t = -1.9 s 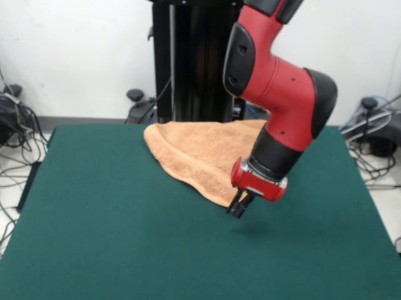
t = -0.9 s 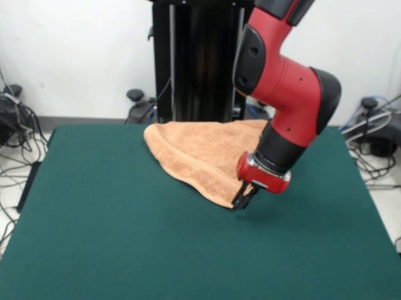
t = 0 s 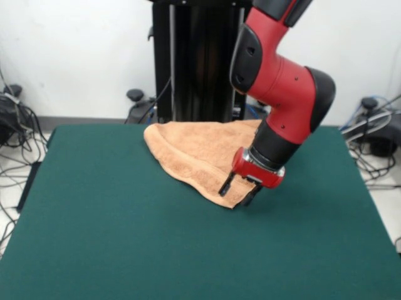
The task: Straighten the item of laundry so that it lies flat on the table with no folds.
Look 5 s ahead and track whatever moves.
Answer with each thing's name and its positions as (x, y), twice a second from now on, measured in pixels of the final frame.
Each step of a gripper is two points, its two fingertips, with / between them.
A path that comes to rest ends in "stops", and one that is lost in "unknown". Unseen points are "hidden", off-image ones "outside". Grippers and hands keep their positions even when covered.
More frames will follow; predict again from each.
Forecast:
gripper: (242, 204)/(225, 198) (242, 203)/(226, 196) (241, 203)/(225, 197) (240, 204)/(224, 198) (236, 207)/(225, 202) (230, 206)/(230, 206) (229, 206)/(229, 206) (229, 208)/(229, 208) (229, 209)/(229, 209) (227, 212)/(227, 212) (226, 214)/(226, 214)

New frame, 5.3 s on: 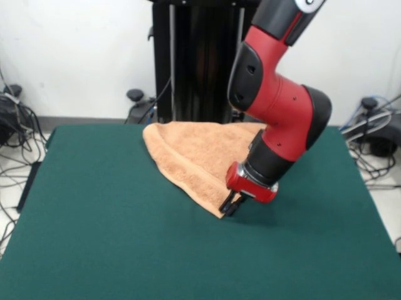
gripper: (226, 215)/(226, 215) (225, 216)/(225, 216) (224, 217)/(224, 217) (224, 219)/(224, 219) (223, 221)/(223, 221) (230, 229)/(230, 229) (246, 247)/(246, 247) (262, 231)/(262, 231) (238, 173)/(238, 173) (224, 166)/(224, 166) (242, 178)/(242, 178)

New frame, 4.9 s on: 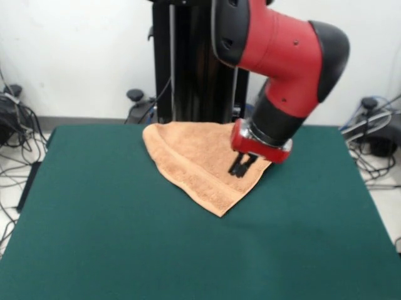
gripper: (235, 176)/(235, 176) (252, 175)/(252, 175) (244, 161)/(244, 161) (242, 152)/(242, 152) (254, 151)/(253, 151) (265, 153)/(248, 149) (267, 157)/(250, 153) (273, 153)/(258, 148) (276, 148)/(262, 141) (252, 150)/(238, 140) (245, 152)/(232, 141)

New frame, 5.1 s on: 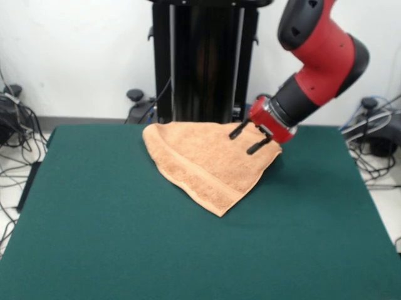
gripper: (247, 152)/(234, 142) (252, 155)/(239, 144) (252, 158)/(239, 147) (254, 164)/(242, 153) (262, 167)/(250, 156) (270, 166)/(258, 155) (271, 169)/(259, 158) (272, 172)/(259, 161) (268, 172)/(256, 161) (267, 173)/(254, 162) (265, 174)/(252, 163)

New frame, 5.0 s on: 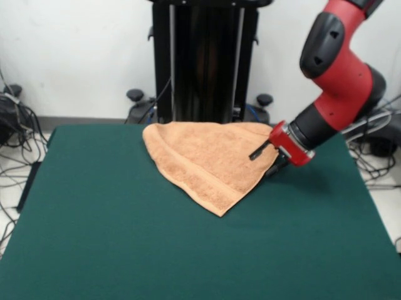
gripper: (265, 174)/(252, 163) (262, 178)/(250, 166) (263, 178)/(251, 166) (270, 176)/(258, 164) (268, 176)/(255, 164) (262, 177)/(249, 165) (262, 178)/(249, 166) (268, 176)/(256, 164) (274, 173)/(261, 162) (258, 169)/(245, 156) (257, 163)/(244, 151)

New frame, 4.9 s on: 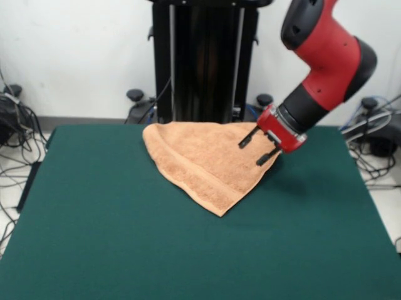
gripper: (256, 163)/(243, 150) (262, 163)/(248, 151) (266, 161)/(252, 149) (265, 158)/(252, 148) (262, 155)/(249, 145) (268, 152)/(255, 142) (268, 146)/(256, 136) (268, 154)/(256, 144) (268, 155)/(255, 145) (271, 152)/(258, 143) (273, 153)/(260, 143)

